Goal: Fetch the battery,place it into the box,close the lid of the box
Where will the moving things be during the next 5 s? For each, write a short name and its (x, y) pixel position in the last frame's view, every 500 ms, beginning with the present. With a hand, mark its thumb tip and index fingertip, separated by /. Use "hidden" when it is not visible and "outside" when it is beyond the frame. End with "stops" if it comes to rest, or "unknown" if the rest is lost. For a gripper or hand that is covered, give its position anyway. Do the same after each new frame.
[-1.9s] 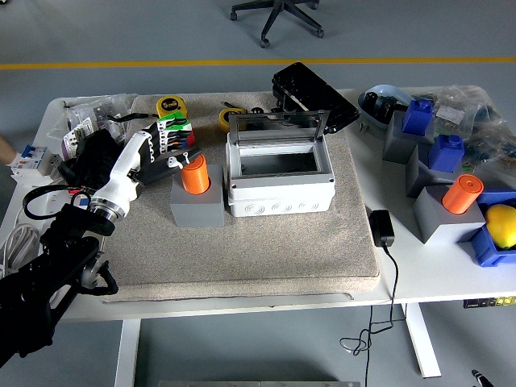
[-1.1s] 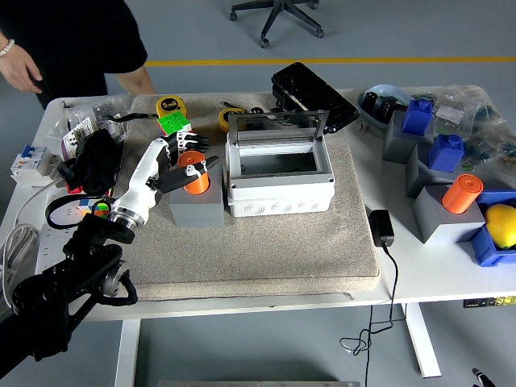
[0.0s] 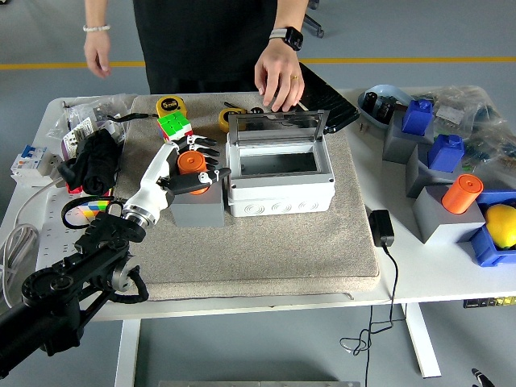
orange cylindrical battery: (194, 173) (195, 173) (197, 173) (206, 158) (252, 145) (283, 150) (276, 150) (273, 152) (268, 159) (265, 165) (264, 165)
left robot hand: (229, 171)/(216, 143) (228, 164)/(214, 155) (225, 158)/(210, 159) (238, 143)/(222, 144) (286, 146)/(275, 136) (321, 158)/(312, 139) (314, 157)/(305, 138) (308, 160)/(302, 139) (320, 167)/(317, 130) (329, 167)/(325, 121) (292, 153)/(281, 122)
human hand with bracelet on the left: (106, 70)/(107, 76) (150, 40)/(150, 43) (144, 52)/(143, 57) (150, 55)/(149, 60) (153, 56)/(153, 62) (153, 58)/(153, 64) stops
human hand with smartwatch on the right: (261, 92)/(265, 105) (268, 115)/(277, 131) (266, 115)/(276, 133) stops

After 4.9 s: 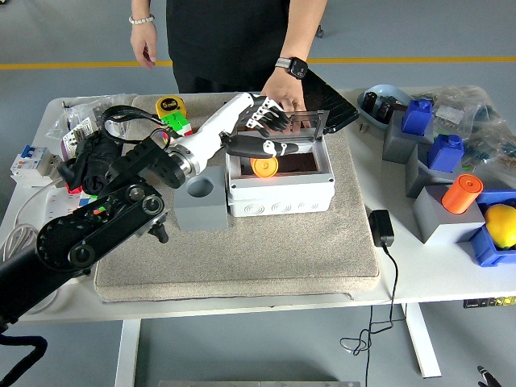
orange cylindrical battery: (264, 165) (264, 164) (267, 164) (269, 163) (270, 162) (279, 163) (291, 164) stops
tinted transparent box lid: (278, 127) (278, 127) (278, 127) (278, 127) (278, 127) (278, 127) (278, 127) (278, 127) (278, 128) (279, 132) (279, 157)
left robot hand: (298, 148)/(286, 116) (270, 174)/(261, 146) (318, 177)/(308, 146) (293, 166)/(281, 133) (278, 170)/(265, 136) (301, 184)/(289, 149) (342, 169)/(329, 130) (345, 134)/(330, 94) (310, 119)/(293, 83) (308, 150)/(293, 118) (310, 188)/(298, 156)

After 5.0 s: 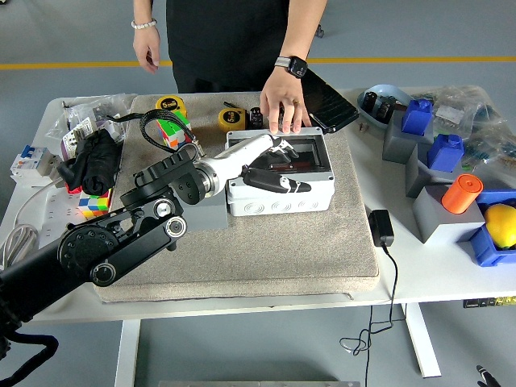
left robot hand: (310, 188)/(298, 156) (312, 178)/(298, 149) (224, 92)/(215, 81) (138, 45)/(142, 50) (92, 32)/(101, 44) (83, 34)/(92, 44) (85, 39)/(92, 49) (86, 41)/(92, 51) (85, 41)/(93, 52) (87, 43)/(94, 54) (98, 48)/(106, 59)
right robot hand: (479, 368)/(478, 383) (477, 367)/(476, 382) (476, 367)/(475, 382) (474, 364)/(474, 379) (475, 356)/(476, 372) (470, 349)/(472, 369) (470, 343)/(465, 373) (464, 342)/(446, 375) (465, 346)/(451, 382) (488, 344)/(481, 378) (472, 349)/(468, 377)
human hand with bracelet on the left: (157, 65)/(156, 71) (164, 56)/(161, 62) (73, 50)/(60, 51) outside outside outside outside outside outside outside outside

